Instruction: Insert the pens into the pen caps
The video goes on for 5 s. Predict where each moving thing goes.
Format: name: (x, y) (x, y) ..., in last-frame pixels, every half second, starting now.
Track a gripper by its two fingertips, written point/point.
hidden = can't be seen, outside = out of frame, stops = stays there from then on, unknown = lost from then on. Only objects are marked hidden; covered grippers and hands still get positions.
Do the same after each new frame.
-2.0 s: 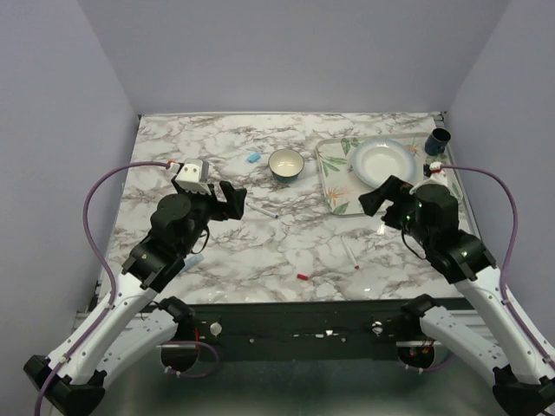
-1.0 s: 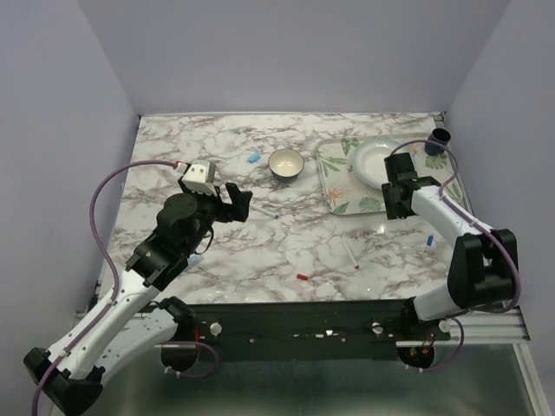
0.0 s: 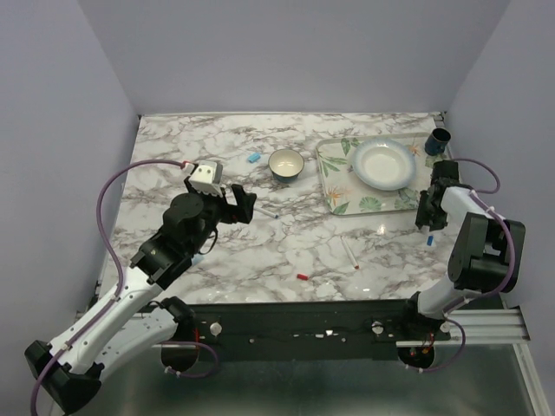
small blue pen cap: (429, 240) (429, 240) (429, 240) (429, 240) (429, 240) (428, 240) (428, 240) (427, 239) (418, 236) hidden hidden
robot's left gripper: (225, 188)/(255, 194) (227, 189)/(256, 194) (225, 189)/(255, 195) (226, 189)/(256, 195) (226, 190)/(256, 196) (227, 191)/(257, 197) (227, 191)/(257, 198) (228, 191)/(258, 198) (221, 189)/(252, 196) (210, 187)/(241, 193) (178, 189)/(210, 191)
robot's right gripper: (421, 227)/(431, 229) (424, 228)/(437, 231) (427, 231)/(435, 234) (426, 233)/(433, 235) (427, 236)/(435, 240) (427, 235)/(432, 238) (431, 235)/(438, 239) (426, 241)/(430, 243) (419, 238)/(419, 238) (370, 221)/(370, 221) (317, 231)/(317, 231)

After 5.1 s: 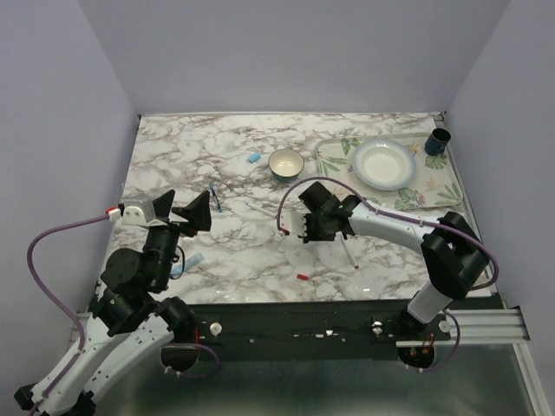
small blue pen cap: hidden hidden hidden (313, 240) (313, 240) (313, 240) (313, 240) (318, 239) (336, 231) hidden hidden
robot's left gripper: (174, 190)/(207, 190) (171, 190)/(204, 188) (171, 191)/(204, 189) (163, 193)/(195, 190) (162, 193)/(194, 190) (162, 193)/(194, 190) (162, 193)/(194, 190) (179, 184)/(211, 177) (227, 211)/(248, 195) (252, 217)/(264, 201) (260, 218)/(267, 206)
robot's right gripper: (317, 234)/(317, 234) (314, 240)/(313, 237) (310, 235)/(310, 225) (293, 206)/(309, 208) (319, 236)/(325, 246) (314, 233)/(317, 244) (315, 236)/(318, 246) (322, 240)/(322, 240) (340, 227)/(340, 227) (355, 216)/(355, 216) (361, 215)/(361, 215)

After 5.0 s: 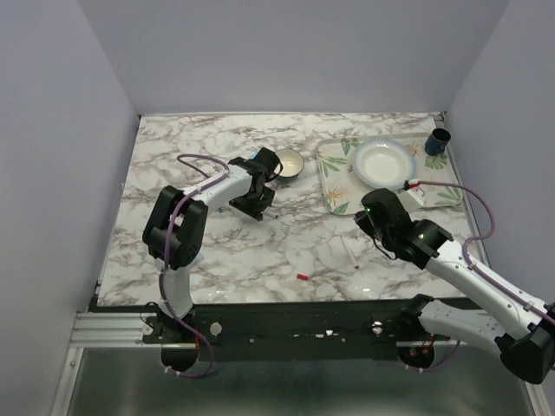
small blue pen cap: hidden hidden (360, 216) (352, 207) (325, 191) (302, 175) (290, 179) (287, 183) (286, 186) stops
white pen with blue end: (262, 211) (261, 212) (261, 213) (269, 201) (278, 198) (282, 209) stops
robot's left gripper: (260, 218)/(267, 206) (265, 223)/(270, 214) (266, 222)/(266, 222) (276, 209)/(276, 209) (278, 218)/(278, 218) stops
robot's right gripper: (361, 215)/(361, 215) (364, 215)/(364, 215) (365, 215)/(365, 215) (355, 202)/(355, 202) (327, 182)/(327, 182) (301, 173)/(301, 173) (287, 177)/(287, 177) (287, 179)/(287, 179) (285, 189)/(285, 189) (280, 193)/(284, 191) (277, 200)/(286, 193)

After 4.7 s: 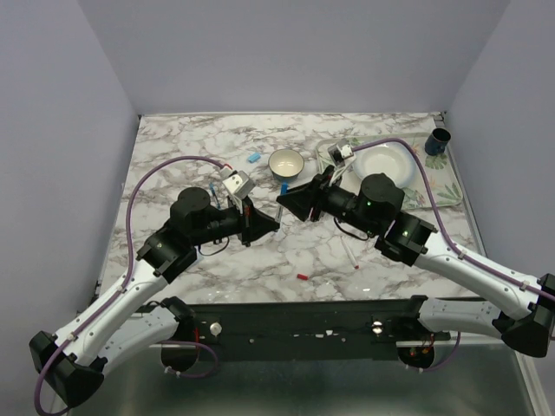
small blue pen cap: (284, 190) (282, 188) (281, 186) (280, 186) (281, 188) (279, 192) (275, 196) (273, 198) (273, 198) (275, 199) (282, 202)
white pen with blue end: (280, 209) (279, 207) (278, 205) (277, 204) (277, 204) (274, 207) (270, 211) (269, 213) (269, 213) (270, 214) (276, 218)
robot's right gripper: (278, 197)/(286, 191) (277, 200)/(284, 195) (274, 202)/(275, 201) (272, 203)/(272, 203) (273, 205)/(273, 205) (273, 216)/(282, 199) (271, 187)/(280, 171) (264, 186)/(271, 177) (263, 190)/(269, 181) (266, 190)/(266, 189) (276, 196)/(276, 195)

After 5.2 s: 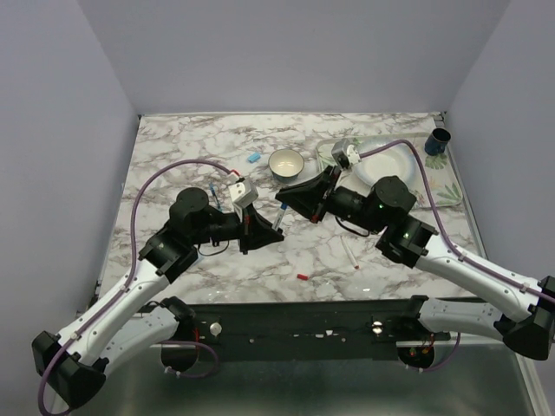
small blue pen cap: (284, 204) (290, 211) (290, 204) (289, 198) (284, 201) (281, 210) (279, 203) (264, 182) (259, 205) (267, 218) (275, 222)
white pen with blue end: (278, 219) (283, 224) (282, 218) (279, 214) (276, 217) (268, 224) (268, 217) (258, 198) (257, 221) (266, 233) (273, 236)
robot's left gripper: (283, 233)/(283, 233) (286, 237)/(286, 237) (286, 230)/(286, 231) (281, 225)/(281, 226) (281, 228)/(281, 229) (271, 232)/(271, 233) (269, 235)/(269, 236) (264, 213)/(264, 214) (263, 234)/(264, 234) (269, 250)/(270, 250) (267, 241)/(278, 239)
robot's right gripper: (276, 196)/(277, 195) (283, 204)/(283, 203) (283, 198)/(283, 198) (280, 193)/(281, 192) (274, 198)/(274, 197) (270, 209)/(270, 207) (277, 212)/(277, 208) (303, 239)/(308, 211) (320, 237)/(334, 219) (319, 238)/(335, 222) (311, 243)/(331, 230)

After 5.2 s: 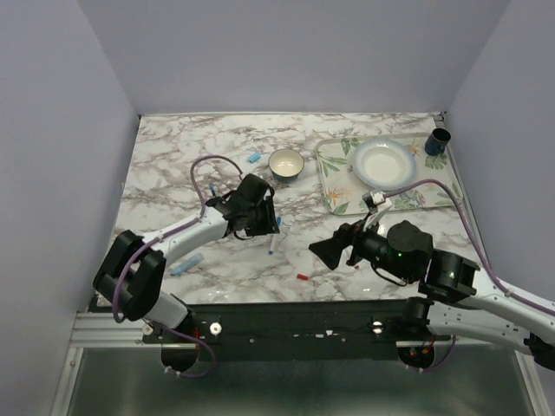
white pen with red end: (349, 252) hidden (349, 252) (347, 252) (333, 238) (298, 202) (277, 200) (274, 201) (260, 197) (233, 189) (222, 188)
robot's left gripper: (267, 232)/(279, 230) (223, 189)/(254, 191) (209, 194)/(241, 198) (206, 193)/(238, 197) (222, 194)/(251, 202) (260, 204)/(280, 219) (274, 209)/(285, 221) (279, 216)/(280, 217) (272, 214)/(272, 214) (234, 195)/(234, 195) (230, 195)/(231, 195)
robot's right gripper: (311, 244)/(333, 233) (318, 254)/(343, 246) (342, 247)/(358, 244) (342, 250)/(347, 249) (333, 236)/(333, 236) (293, 195)/(293, 195) (271, 202)/(271, 202) (270, 203)/(270, 203) (274, 221)/(282, 211) (294, 248)/(307, 249) (309, 280)/(317, 286)

